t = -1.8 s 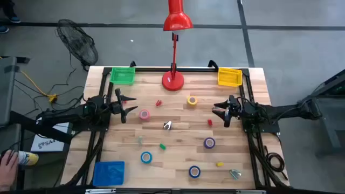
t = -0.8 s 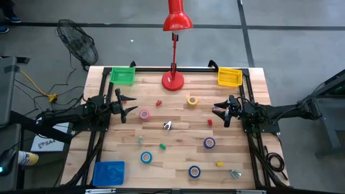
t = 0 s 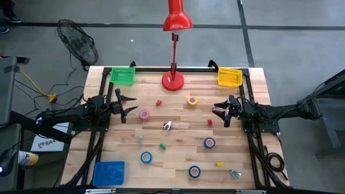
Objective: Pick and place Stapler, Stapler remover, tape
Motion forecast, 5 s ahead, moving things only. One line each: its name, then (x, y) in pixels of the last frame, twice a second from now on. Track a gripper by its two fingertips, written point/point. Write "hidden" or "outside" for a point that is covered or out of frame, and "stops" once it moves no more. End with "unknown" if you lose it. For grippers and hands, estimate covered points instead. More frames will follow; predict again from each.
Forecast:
purple tape roll: (209, 143) (209, 143) (209, 143) (209, 143) (209, 143) (209, 143) (209, 143) hidden hidden hidden (189, 132)
robot's right gripper: (212, 111)/(213, 105) (212, 111)/(213, 105) (212, 114)/(213, 109) (212, 117)/(214, 115) (214, 130)/(217, 127) (213, 141)/(218, 138) (213, 144)/(220, 142) (211, 143)/(218, 141) (213, 142)/(218, 141) (215, 141)/(216, 141) (197, 135)/(198, 134)

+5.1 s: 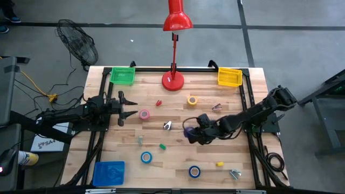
purple tape roll: (189, 132) (169, 112) (165, 109) (158, 105) (152, 102) (149, 99) (146, 98) (146, 100) (142, 108) (131, 124) (122, 145)
robot's left gripper: (138, 105)/(138, 112) (137, 107)/(136, 112) (130, 101)/(127, 106) (140, 102)/(136, 108) (147, 101)/(143, 108) (147, 100)/(144, 107) (147, 102)/(145, 105) (146, 105)/(146, 106) (142, 111)/(141, 112) (131, 129)/(131, 130) (120, 152)/(120, 153)
robot's right gripper: (192, 130)/(193, 130) (172, 110)/(172, 109) (166, 106)/(167, 106) (162, 101)/(162, 100) (153, 98)/(153, 97) (151, 95)/(151, 95) (151, 94)/(152, 93) (150, 98)/(152, 95) (163, 102)/(166, 97) (173, 107)/(176, 102) (179, 108)/(182, 103)

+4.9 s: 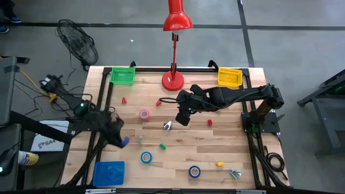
purple tape roll: (125, 142) (112, 160) hidden hidden hidden hidden (106, 172) stops
robot's left gripper: (123, 147)/(123, 148) (110, 170)/(110, 171) (106, 179)/(106, 180) (105, 175)/(105, 176) (103, 174)/(103, 180) (104, 173)/(104, 180) (121, 153)/(123, 160) (139, 137)/(141, 144) (142, 132)/(144, 139) stops
robot's right gripper: (179, 108)/(181, 103) (180, 108)/(182, 102) (180, 108)/(182, 102) (180, 107)/(181, 102) (180, 107)/(181, 102) (186, 105)/(188, 100) (189, 97)/(192, 92) (196, 98)/(200, 95) (197, 96)/(201, 94) (193, 98)/(199, 94) (194, 100)/(200, 96)

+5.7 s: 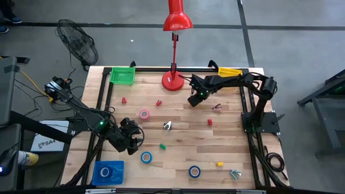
yellow tape roll: hidden hidden (174, 105) (171, 110) (169, 108) (168, 108) (163, 116) (155, 129) (147, 142) hidden hidden
robot's left gripper: (141, 133)/(143, 140) (145, 130)/(148, 137) (158, 121)/(160, 128) (168, 111)/(169, 119) (169, 110)/(169, 118) (169, 112)/(169, 116) (169, 114)/(169, 115) (169, 118)/(169, 120) (149, 144)/(149, 145) (122, 165)/(122, 166) (119, 170)/(119, 171)
robot's right gripper: (197, 101)/(198, 100) (185, 102)/(186, 101) (172, 103)/(172, 102) (170, 106)/(170, 105) (167, 104)/(167, 103) (167, 102)/(167, 100) (167, 105)/(167, 101) (176, 107)/(176, 100) (179, 109)/(180, 102) stops

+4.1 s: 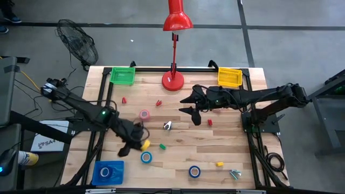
yellow tape roll: (145, 144) hidden hidden hidden hidden hidden hidden hidden (116, 172) stops
robot's left gripper: (143, 150)/(142, 151) (121, 167)/(120, 168) (119, 172)/(120, 173) (116, 174)/(117, 176) (118, 175)/(119, 176) (119, 175)/(119, 176) (118, 175)/(119, 177) (115, 174)/(118, 180) (121, 152)/(125, 158) (131, 141)/(133, 147) (134, 137)/(134, 145)
robot's right gripper: (179, 109)/(180, 102) (179, 109)/(180, 102) (179, 107)/(180, 101) (179, 108)/(180, 101) (179, 108)/(180, 101) (179, 108)/(180, 101) (179, 108)/(180, 101) (180, 109)/(181, 102) (182, 110)/(184, 104) (193, 134)/(193, 128) (199, 152)/(199, 145)

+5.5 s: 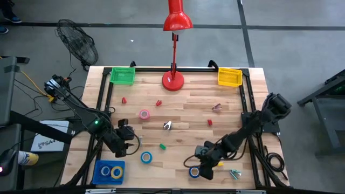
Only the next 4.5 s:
dark blue tape roll: (195, 172) (195, 172) (195, 172) (194, 169) (183, 152) (167, 130) (162, 120) (161, 115) stops
robot's left gripper: (134, 137)/(134, 145) (134, 137)/(134, 145) (134, 137)/(134, 145) (134, 137)/(134, 145) (140, 137)/(138, 146) (155, 130)/(155, 139) (162, 120)/(162, 128) (163, 119)/(163, 125) (164, 121)/(164, 122) (163, 122)/(163, 124)
robot's right gripper: (199, 169)/(200, 163) (197, 169)/(198, 162) (197, 169)/(198, 163) (198, 167)/(199, 166) (188, 152)/(188, 151) (168, 126)/(168, 125) (164, 115)/(165, 114) (164, 108)/(164, 107) (163, 107)/(164, 105) (167, 108)/(169, 101)

